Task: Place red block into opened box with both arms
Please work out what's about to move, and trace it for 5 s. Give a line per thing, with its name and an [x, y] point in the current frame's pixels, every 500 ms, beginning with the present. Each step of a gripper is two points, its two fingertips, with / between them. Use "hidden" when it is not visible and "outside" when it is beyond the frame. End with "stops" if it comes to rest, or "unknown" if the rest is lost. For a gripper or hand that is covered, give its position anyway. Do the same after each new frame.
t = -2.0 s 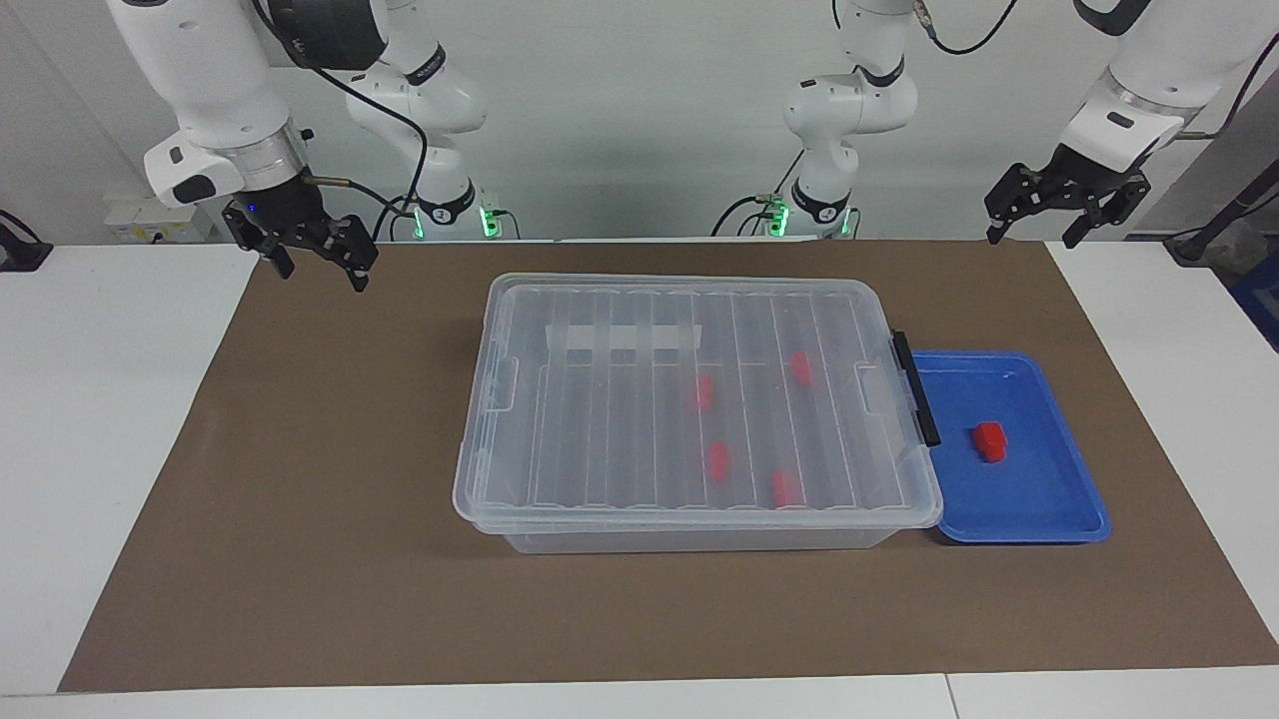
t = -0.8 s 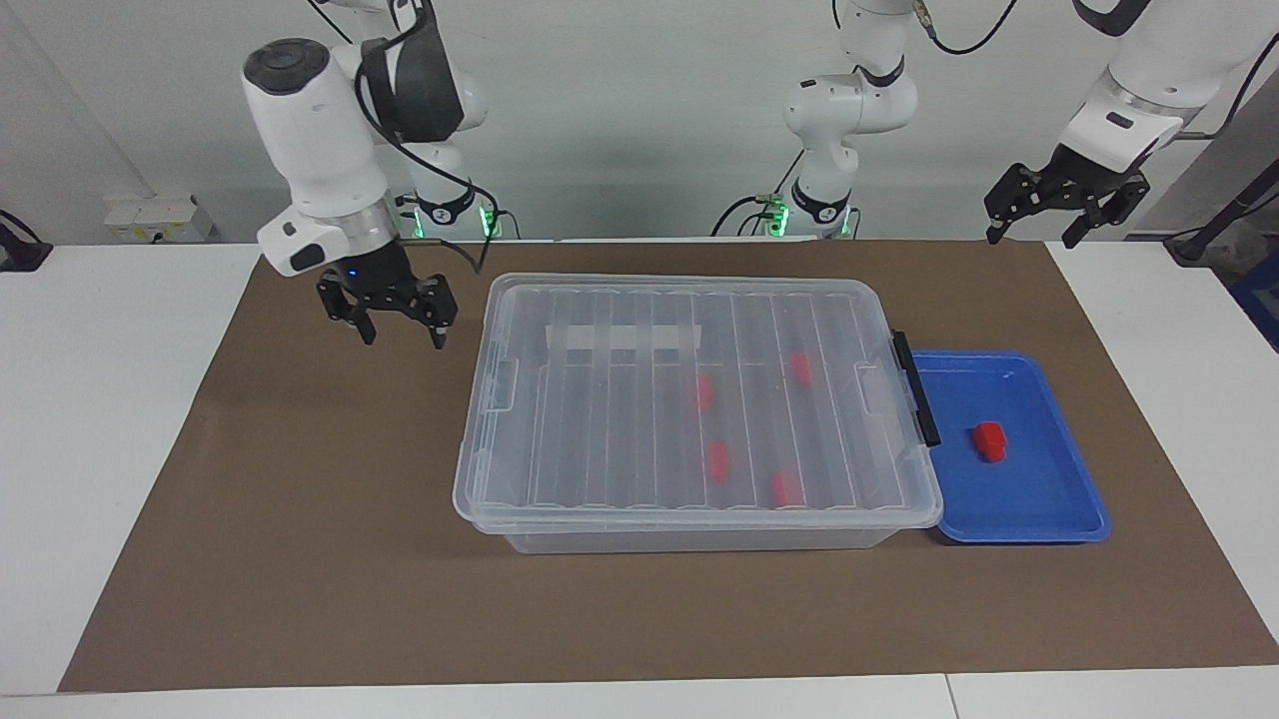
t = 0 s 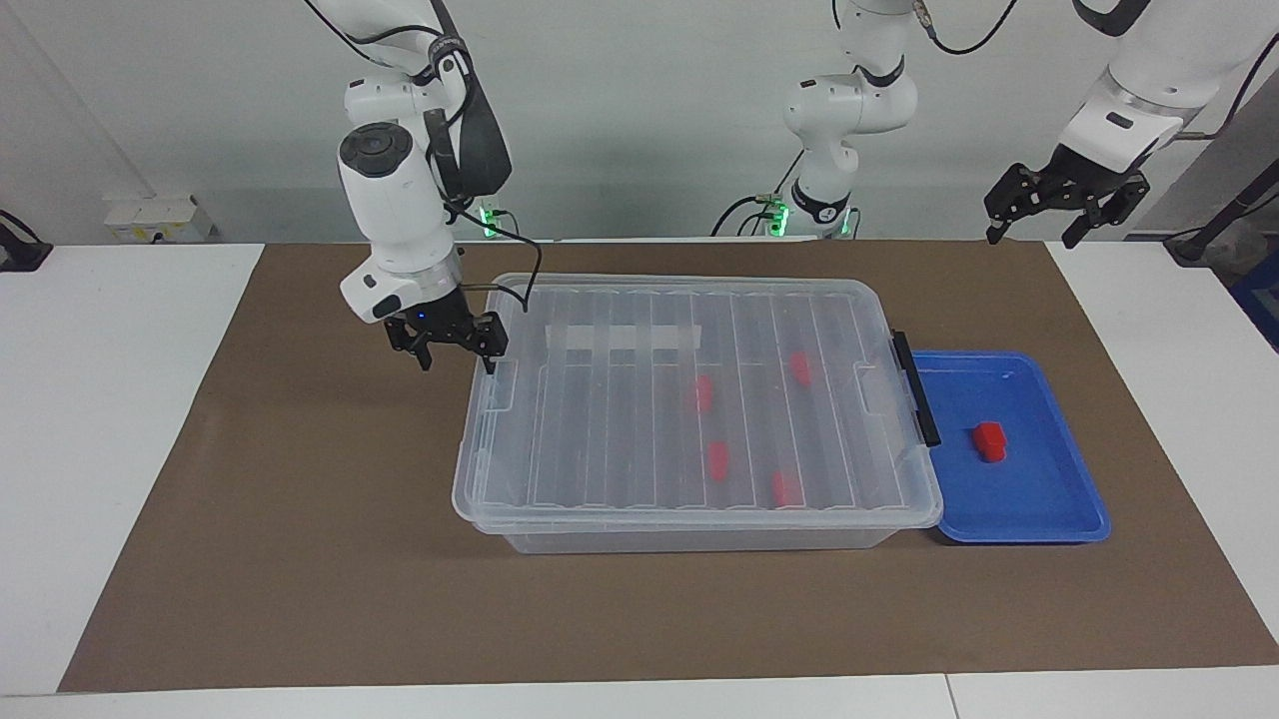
clear plastic lid: [691, 397] [622, 397] [555, 395] [511, 393] stops
red block: [989, 441] [989, 441] [989, 441] [989, 441] [989, 441] [989, 441] [989, 441] [989, 441] [989, 441] [996, 436] [1015, 373]
robot's left gripper: [997, 239]/[1068, 241] [997, 239]/[1068, 241] [997, 239]/[1068, 241] [997, 239]/[1068, 241] [997, 239]/[1068, 241] [1030, 264]/[1102, 265] [1017, 372]/[1082, 374] [991, 426]/[1049, 426] [974, 438]/[1026, 438] [986, 441]/[1006, 441] [1009, 370]/[1030, 368]
robot's right gripper: [429, 366]/[487, 370] [366, 374]/[426, 373] [298, 371]/[360, 369] [256, 369]/[320, 363] [248, 364]/[315, 357] [255, 313]/[326, 319] [265, 272]/[337, 286] [246, 271]/[316, 287] [259, 272]/[330, 284] stops

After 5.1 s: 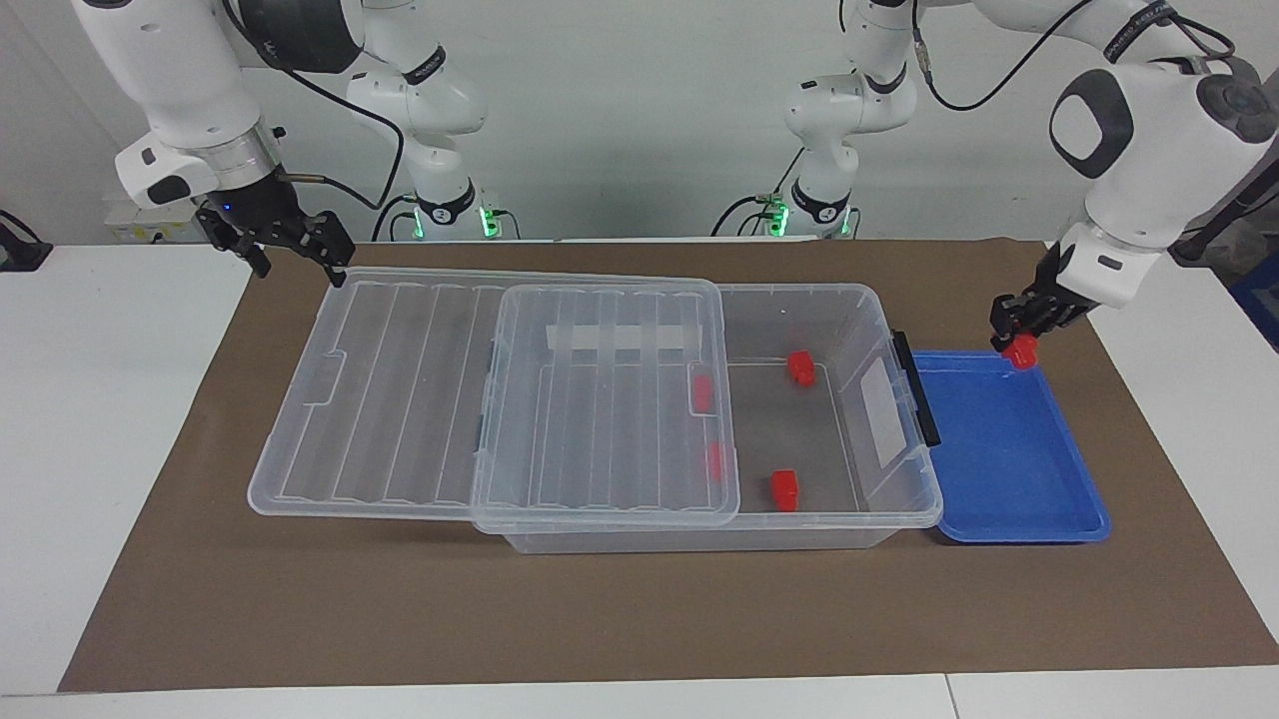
clear plastic lid: [510, 393] [510, 393] [510, 393] [510, 393] [510, 393] [510, 393] [515, 394] [542, 395] [603, 396] [655, 398] [683, 399]
red block: [1021, 350] [904, 364] [835, 401] [807, 426] [792, 439] stops
robot's left gripper: [1001, 348]/[1023, 344] [887, 364]/[906, 357] [820, 412]/[838, 406] [786, 431]/[803, 425] [778, 447]/[795, 441] [772, 448]/[812, 435] [824, 360]/[877, 337] [988, 276]/[1055, 268] [987, 275]/[1056, 274] stops
robot's right gripper: [267, 272]/[338, 281] [264, 280]/[335, 289] [268, 300]/[327, 309] [276, 331]/[280, 333] [271, 349]/[271, 349] [279, 360]/[280, 360] [287, 366]/[288, 366] [327, 371]/[327, 371] [397, 369]/[397, 369] [442, 373]/[443, 373] [462, 377]/[463, 377]

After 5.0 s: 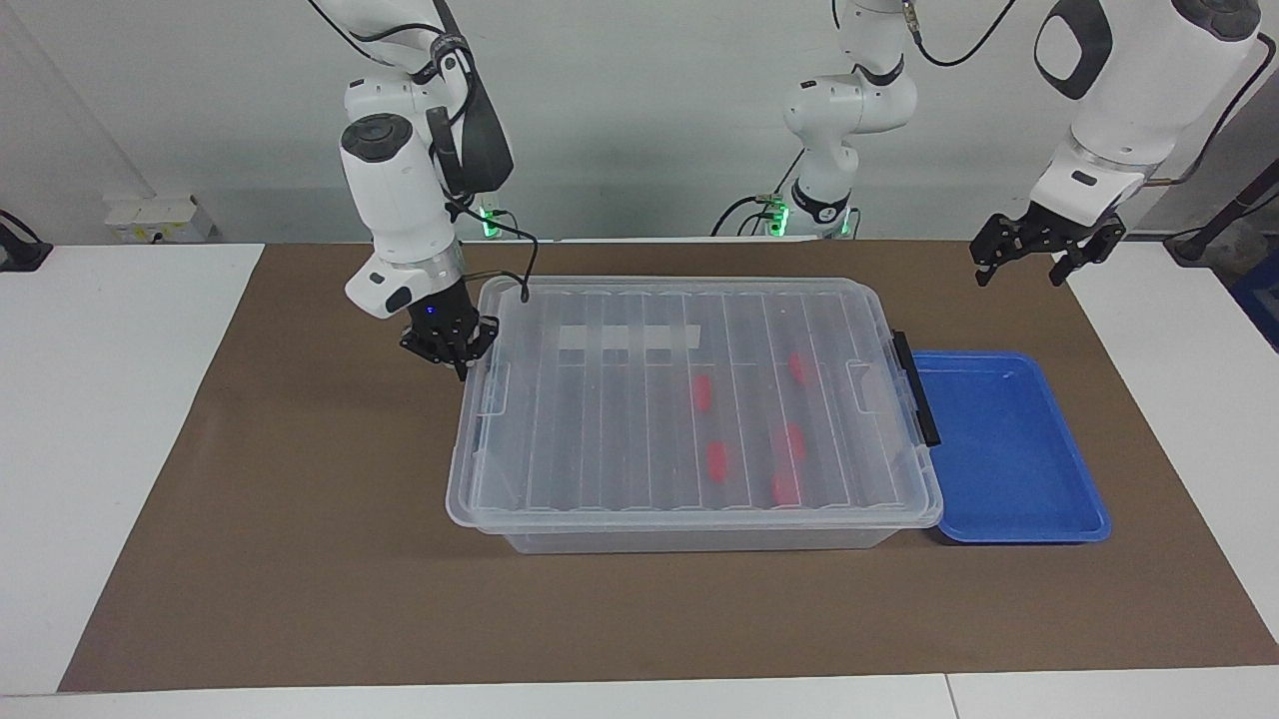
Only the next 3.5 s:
robot's right gripper: [465, 377]/[466, 377] [473, 377]/[473, 377] [458, 379]/[459, 379] [353, 346]/[398, 348] [272, 293]/[339, 302] [266, 276]/[337, 286] [273, 271]/[343, 281] [277, 272]/[347, 281]

